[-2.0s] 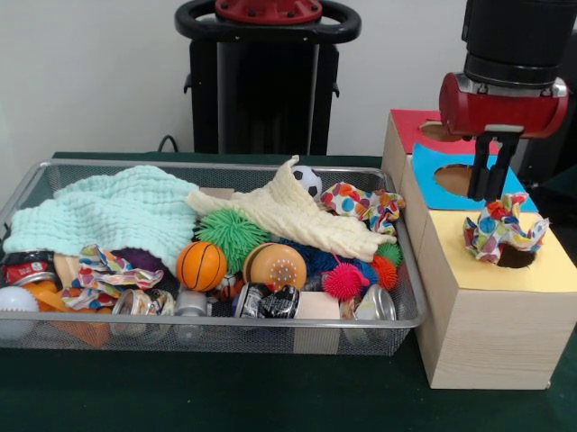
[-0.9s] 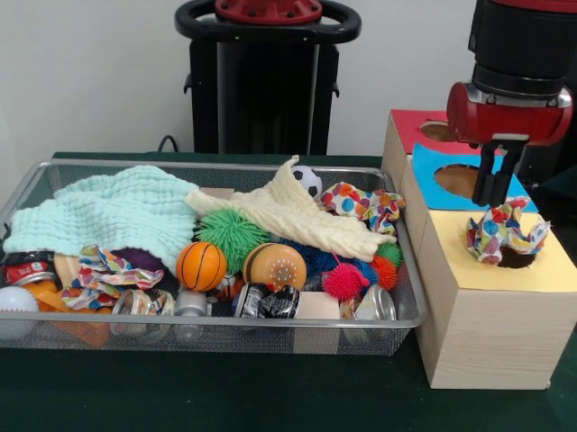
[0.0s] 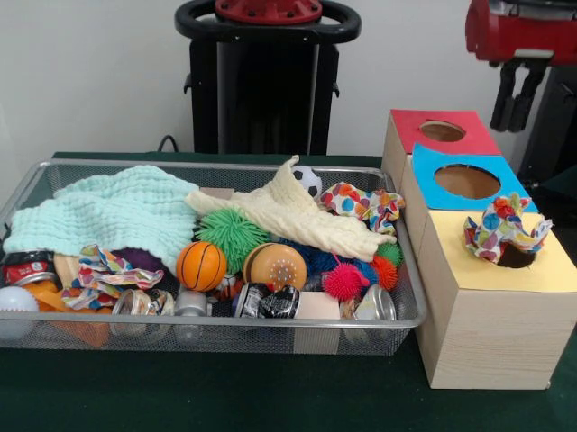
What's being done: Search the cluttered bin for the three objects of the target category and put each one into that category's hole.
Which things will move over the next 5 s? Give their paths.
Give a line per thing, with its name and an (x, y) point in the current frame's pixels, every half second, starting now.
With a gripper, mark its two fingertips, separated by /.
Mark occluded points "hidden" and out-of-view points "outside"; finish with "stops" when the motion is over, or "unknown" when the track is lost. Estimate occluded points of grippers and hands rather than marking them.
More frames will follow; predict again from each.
crumpled polka-dot paper: (505, 229) (505, 229) (505, 229) (505, 229) (505, 229) (505, 229) (507, 231) (518, 238) (522, 242) (515, 240) (500, 236)
gripper: (496, 138)/(496, 138) (503, 122)/(503, 122) (488, 163)/(488, 163) (480, 175)/(480, 175) (482, 175)/(482, 175) (484, 187)/(484, 187) (487, 213)/(487, 213) (506, 239)/(506, 239) (508, 250)/(508, 250) (497, 249)/(497, 249) (483, 235)/(483, 235)

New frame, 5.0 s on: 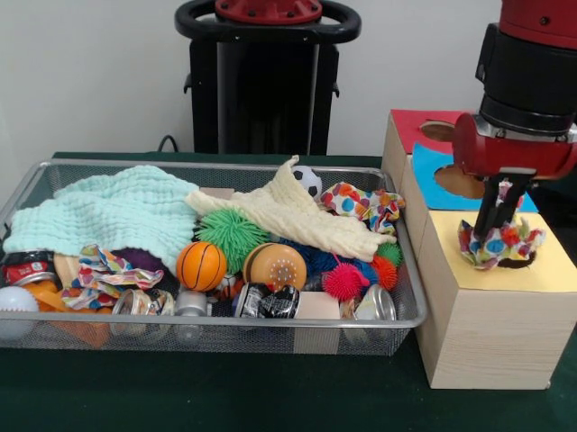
crumpled polka-dot paper: (500, 236) (492, 224) (494, 221) (495, 220) (496, 222) (497, 224) (501, 230) (505, 236) stops
gripper: (477, 226)/(477, 226) (471, 215)/(471, 215) (474, 212)/(474, 212) (476, 212)/(476, 212) (477, 215)/(477, 215) (479, 216)/(479, 216) (485, 224)/(485, 224) (490, 232)/(490, 232) (490, 234)/(490, 234) (486, 244)/(486, 244) (484, 252)/(484, 252)

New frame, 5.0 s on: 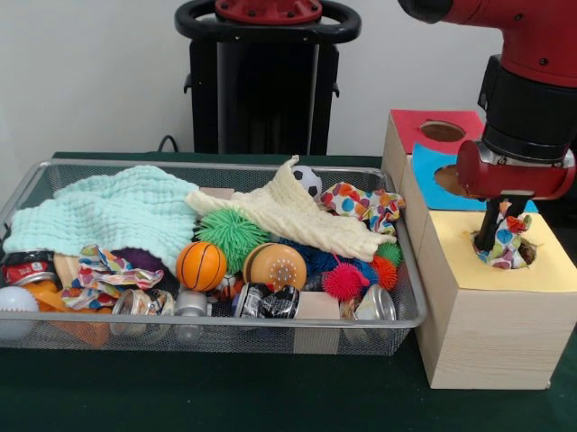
gripper: (484, 249)/(484, 249) (483, 256)/(483, 256) (483, 259)/(483, 259) (484, 256)/(484, 256) (505, 230)/(505, 230) (537, 181)/(537, 181) (542, 156)/(542, 156) (537, 157)/(537, 157) (531, 159)/(531, 159) (522, 168)/(522, 168) (519, 171)/(519, 171)

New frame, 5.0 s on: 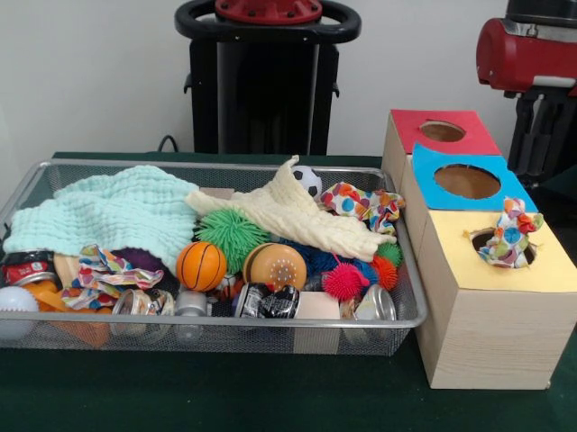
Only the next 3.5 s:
gripper: (518, 171)/(518, 171) (517, 172)/(517, 172) (512, 180)/(512, 180) (500, 204)/(500, 204) (488, 215)/(488, 215) (498, 213)/(498, 213) (511, 212)/(511, 212) (496, 214)/(496, 214)

